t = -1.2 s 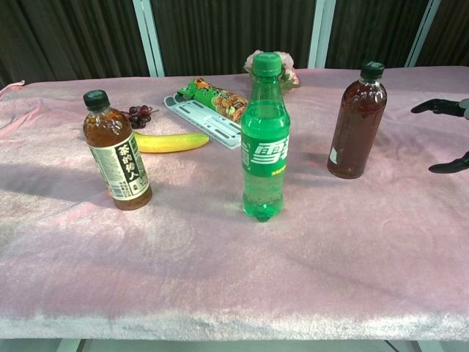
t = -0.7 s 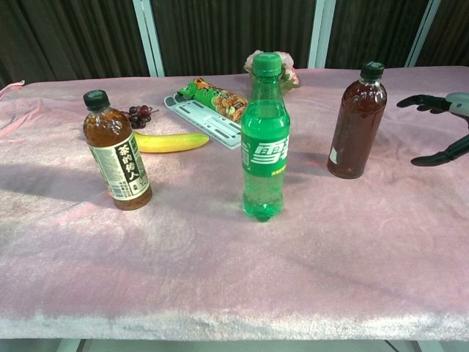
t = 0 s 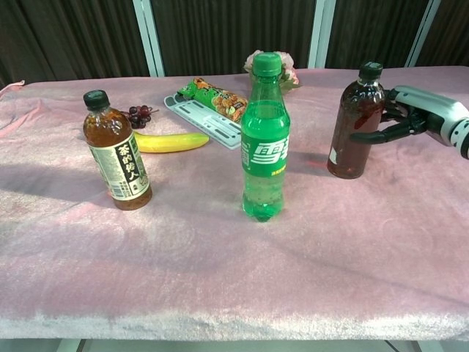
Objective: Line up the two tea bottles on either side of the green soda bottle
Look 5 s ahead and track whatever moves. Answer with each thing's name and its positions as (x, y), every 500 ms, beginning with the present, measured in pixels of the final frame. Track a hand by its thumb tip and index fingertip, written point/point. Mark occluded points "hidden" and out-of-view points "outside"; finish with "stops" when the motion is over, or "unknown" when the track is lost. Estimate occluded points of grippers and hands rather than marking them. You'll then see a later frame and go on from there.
dark red tea bottle: (356, 125) (358, 121) (333, 134) (322, 153) (324, 162) stops
amber tea bottle with cream label: (116, 153) (116, 153) (116, 153) (116, 153) (116, 153) (116, 153) (116, 153) (116, 153) (116, 153) (122, 155) (140, 151)
right robot hand: (351, 137)/(353, 105) (344, 124)/(347, 98) (319, 141)/(323, 110) (308, 161)/(311, 127) (312, 171)/(312, 128) (339, 175)/(324, 101) outside outside outside outside outside
left robot hand: outside outside outside outside outside outside outside (79, 151)/(85, 100) (98, 157)/(102, 109) (125, 161)/(125, 123) (150, 157)/(147, 122)

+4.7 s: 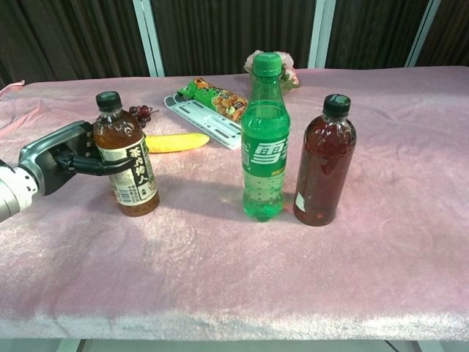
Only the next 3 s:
amber tea bottle with cream label: (126, 156) (150, 147) (187, 149) (206, 159) (207, 163) (209, 168) (210, 169)
left robot hand: (135, 161)/(133, 128) (160, 155)/(156, 119) (200, 158)/(195, 120) (219, 167)/(214, 130) (218, 171)/(211, 128) (201, 162)/(201, 99) outside

